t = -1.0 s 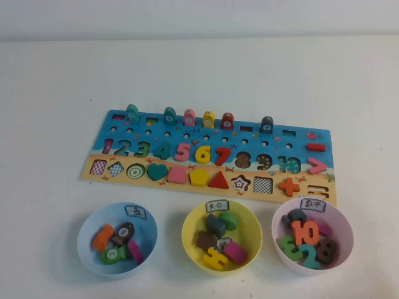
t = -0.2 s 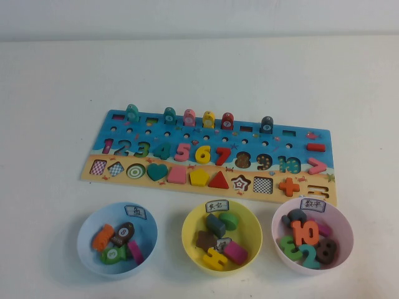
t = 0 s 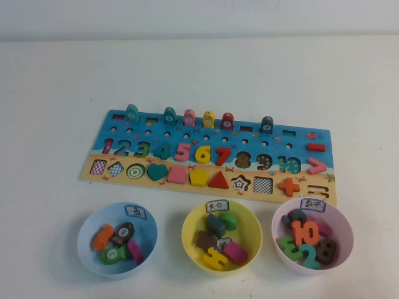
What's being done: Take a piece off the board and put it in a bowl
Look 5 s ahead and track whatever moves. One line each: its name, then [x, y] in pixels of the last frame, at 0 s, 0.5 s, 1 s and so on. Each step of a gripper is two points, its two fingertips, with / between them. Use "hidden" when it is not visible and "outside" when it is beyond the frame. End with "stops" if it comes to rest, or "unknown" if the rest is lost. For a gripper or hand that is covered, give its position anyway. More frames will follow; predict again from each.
red triangle block: [219, 181] [219, 181] [219, 181] [219, 181] [219, 181] [219, 181] hidden hidden hidden hidden [206, 148]
robot's right gripper: outside outside outside [339, 110]/[339, 110] [259, 137]/[259, 137] [221, 181]/[230, 164] [223, 190]/[233, 175] [213, 191]/[224, 175] [216, 189]/[226, 176] [214, 179]/[223, 166] [200, 152]/[212, 139]

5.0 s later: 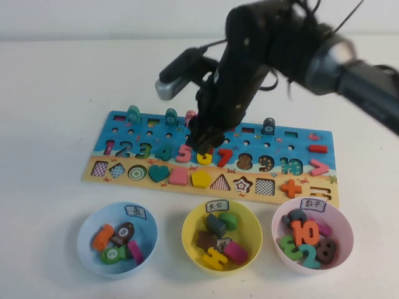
red triangle block: [206, 148] [239, 222] [240, 237] [233, 238] [227, 238] stops
robot's right gripper: [200, 152]/[212, 139] [238, 236]/[248, 219] [231, 247]/[240, 223] [212, 202]/[213, 201] [261, 216]/[261, 216] [397, 172]/[397, 172] outside outside outside outside outside

